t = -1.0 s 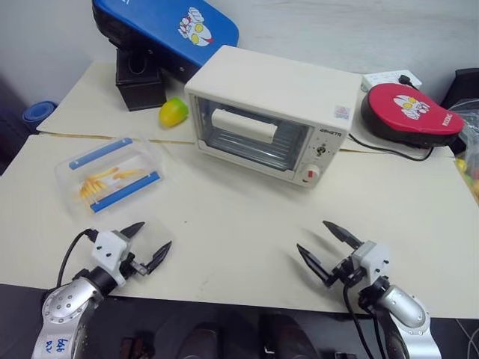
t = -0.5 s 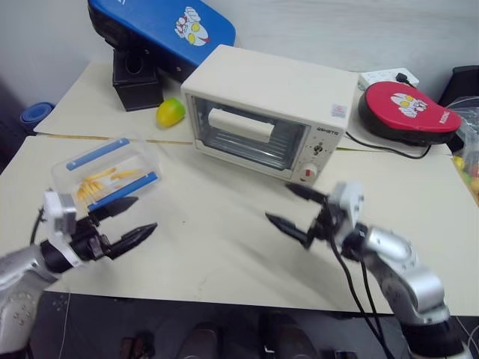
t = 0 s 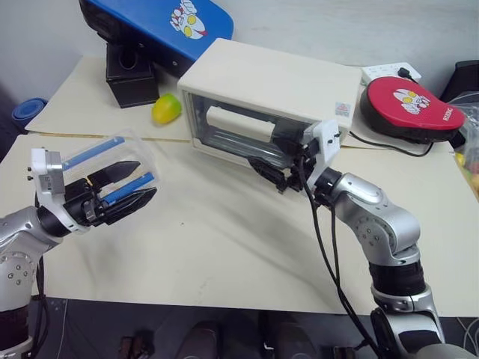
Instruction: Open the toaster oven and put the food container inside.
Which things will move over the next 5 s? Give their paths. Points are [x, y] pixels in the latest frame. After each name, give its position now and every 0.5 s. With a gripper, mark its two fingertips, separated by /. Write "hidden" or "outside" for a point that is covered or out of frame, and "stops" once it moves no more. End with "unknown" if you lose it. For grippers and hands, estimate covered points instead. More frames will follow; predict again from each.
glass toaster oven door with white handle: [244, 131] [239, 142] [234, 153] [233, 168] [229, 187] [229, 187] [239, 189] [228, 188] stops
clear food container with blue clips: [103, 175] [99, 175] [96, 174] [101, 173] [106, 174] [106, 174] [117, 171] [103, 175] [84, 163] [113, 155] [187, 166]
left gripper: [140, 163]/[156, 189] [161, 141]/[171, 156] [182, 118]/[185, 123] [198, 137]/[200, 140] [189, 177]/[193, 180] [114, 188]/[134, 193] [40, 209]/[43, 216] [69, 185]/[70, 190] [53, 178]/[54, 182] [81, 159]/[82, 163] [156, 152]/[157, 156]
right gripper: [248, 158]/[272, 140] [240, 183]/[262, 157] [231, 207]/[251, 173] [251, 231]/[264, 196] [286, 243]/[304, 209] [281, 204]/[303, 171] [266, 215]/[285, 176] [259, 221]/[278, 179] [257, 220]/[275, 176] [266, 222]/[285, 181] [274, 230]/[295, 192]

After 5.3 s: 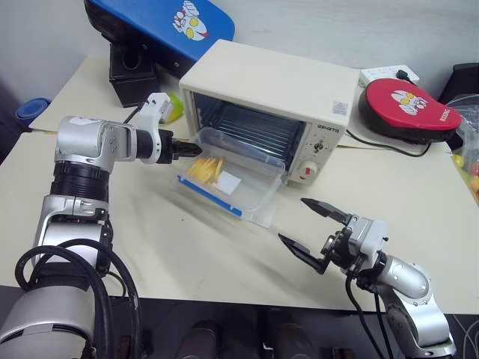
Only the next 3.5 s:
clear food container with blue clips: [231, 173] [233, 173] [242, 164] [243, 144] [246, 128] [245, 127] [243, 129] [242, 130]
left gripper: [201, 148]/[201, 152] [166, 169]/[168, 177] [197, 178]/[198, 183] [219, 166]/[219, 168] [221, 144]/[222, 146] [198, 155]/[200, 168] [171, 175]/[173, 201] [158, 181]/[162, 212]
right gripper: [278, 234]/[301, 199] [263, 240]/[272, 219] [241, 217]/[244, 212] [255, 186]/[256, 183] [257, 159]/[259, 157] [262, 177]/[263, 175] [268, 206]/[269, 203] [263, 206]/[264, 203]

